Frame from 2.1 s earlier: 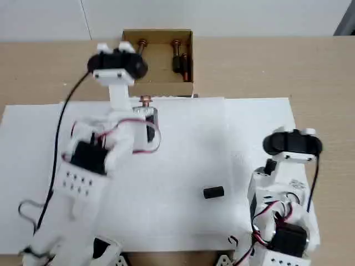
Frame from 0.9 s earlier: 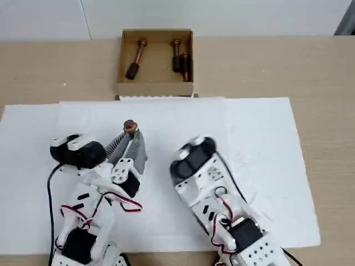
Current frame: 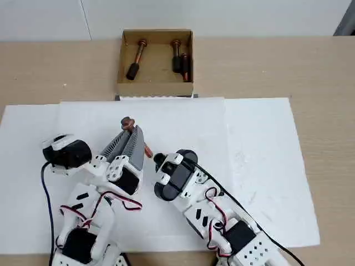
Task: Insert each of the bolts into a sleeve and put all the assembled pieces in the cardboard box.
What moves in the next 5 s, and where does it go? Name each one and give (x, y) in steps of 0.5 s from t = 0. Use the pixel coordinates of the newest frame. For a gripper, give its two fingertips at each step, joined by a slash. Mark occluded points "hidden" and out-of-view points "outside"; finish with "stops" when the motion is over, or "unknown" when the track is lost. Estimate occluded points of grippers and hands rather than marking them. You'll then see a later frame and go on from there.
copper bolt: (138, 138) (142, 140) (146, 143) (145, 142) (147, 146) (154, 158) (157, 162) (161, 161) hidden hidden hidden
left gripper: (125, 131)/(137, 126) (129, 132)/(141, 128) (134, 134)/(145, 130) (133, 133)/(144, 130) (136, 138)/(148, 135) (142, 151)/(155, 148) (143, 153)/(158, 152) (141, 149)/(160, 151) (130, 151)/(144, 153) (119, 154)/(129, 155) (113, 155)/(120, 156)
right gripper: (157, 166)/(166, 157) (154, 167)/(163, 158) (154, 167)/(164, 158) (153, 165)/(163, 157) (154, 163)/(164, 154) (155, 163)/(165, 154) (155, 163)/(165, 155) (159, 155)/(169, 147) (171, 131)/(182, 124) (184, 106)/(194, 101) (184, 86)/(194, 81)

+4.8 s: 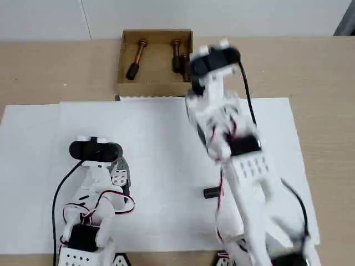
left gripper: (113, 155)/(120, 156) (113, 155)/(120, 156) (113, 155)/(120, 156) (113, 155)/(120, 156) (113, 155)/(120, 156) (110, 158)/(117, 159) (114, 163)/(120, 164) stops
right gripper: (191, 91)/(201, 88) (172, 77)/(182, 72) (164, 74)/(174, 68) (163, 75)/(176, 66) (165, 77)/(180, 68) (177, 107)/(189, 97) (187, 131)/(197, 120) (200, 174)/(207, 160) (205, 197)/(209, 182) (208, 201)/(210, 186) (210, 197)/(211, 186)

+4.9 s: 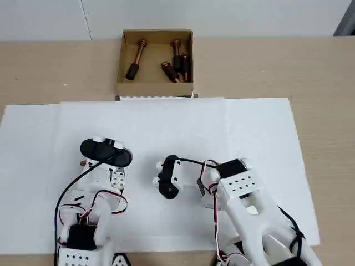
copper bolt: (100, 158) (100, 158) hidden (100, 158) (100, 158) (100, 158) (100, 158) (100, 158) (100, 158) (104, 142) (109, 127)
left gripper: (114, 163)/(120, 164) (114, 163)/(120, 164) (102, 163)/(109, 164) (73, 166)/(81, 166) (82, 160)/(90, 166) (92, 153)/(100, 166) (99, 150)/(106, 165) (102, 151)/(108, 162) (105, 152)/(109, 160) (108, 138)/(112, 145) (110, 123)/(116, 131)
right gripper: (210, 198)/(211, 187) (207, 194)/(211, 183) (216, 161)/(224, 154) (232, 157)/(242, 153) (232, 162)/(242, 158) (232, 167)/(242, 163) (231, 170)/(242, 166) (231, 170)/(241, 166) (230, 170)/(240, 166) (231, 170)/(242, 166) (232, 170)/(243, 166)

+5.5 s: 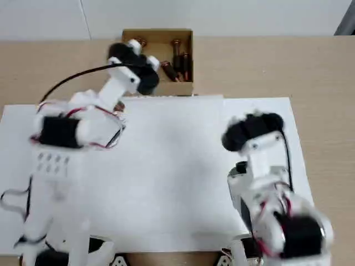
copper bolt: (113, 111) (101, 124) (101, 128) (127, 137) (151, 145) (160, 151) (161, 151) (163, 152) (166, 161) (169, 173) (172, 174)
black sleeve: hidden (246, 175) (239, 155) (199, 163) (174, 169) (174, 167) (174, 167) (174, 167) (175, 167) hidden hidden
left gripper: (112, 109)/(119, 116) (100, 121)/(111, 122) (97, 129)/(109, 127) (117, 132)/(130, 129) (137, 138)/(152, 133) (146, 141)/(161, 138) (146, 141)/(161, 138) (149, 142)/(164, 139) (153, 151)/(168, 149) (153, 162)/(168, 161) (147, 157)/(163, 158)
right gripper: (234, 170)/(245, 166) (237, 173)/(251, 171) (231, 155)/(244, 151) (193, 165)/(205, 159) (168, 172)/(179, 163) (167, 170)/(179, 160) (167, 170)/(179, 160) (168, 170)/(179, 159) (166, 171)/(178, 161) (164, 174)/(176, 164) (165, 174)/(177, 164)

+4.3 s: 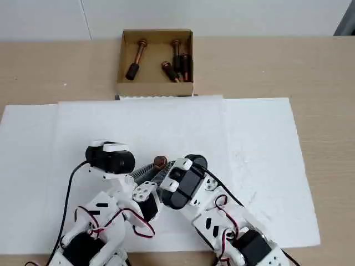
copper bolt: (168, 173) (171, 174) (174, 174) (181, 170) (205, 158) (210, 126) (198, 82) (189, 48) hidden (145, 73) (144, 73)
black sleeve: hidden hidden (172, 172) (179, 168) (202, 156) hidden hidden hidden hidden (145, 73) (144, 74)
left gripper: (155, 164)/(170, 162) (149, 159)/(165, 159) (143, 154)/(160, 156) (115, 149)/(127, 150) (103, 154)/(111, 154) (105, 158)/(113, 159) stops
right gripper: (164, 174)/(175, 164) (165, 174)/(176, 164) (165, 174)/(178, 164) (172, 169)/(184, 160) (195, 155)/(208, 149) (201, 124)/(214, 120) (190, 84)/(202, 80) (178, 53)/(189, 49) (161, 60)/(172, 54) (153, 62)/(169, 53) (158, 54)/(176, 45)

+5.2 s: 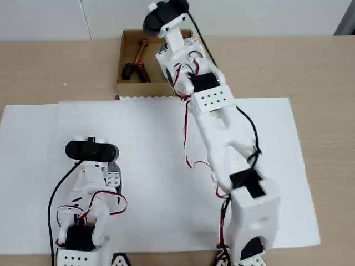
right gripper: (162, 49)/(179, 42) (187, 60)/(204, 54) (247, 84)/(264, 82) (262, 125)/(276, 125) (258, 149)/(268, 149) (240, 162)/(249, 161) (237, 164)/(245, 163) stops

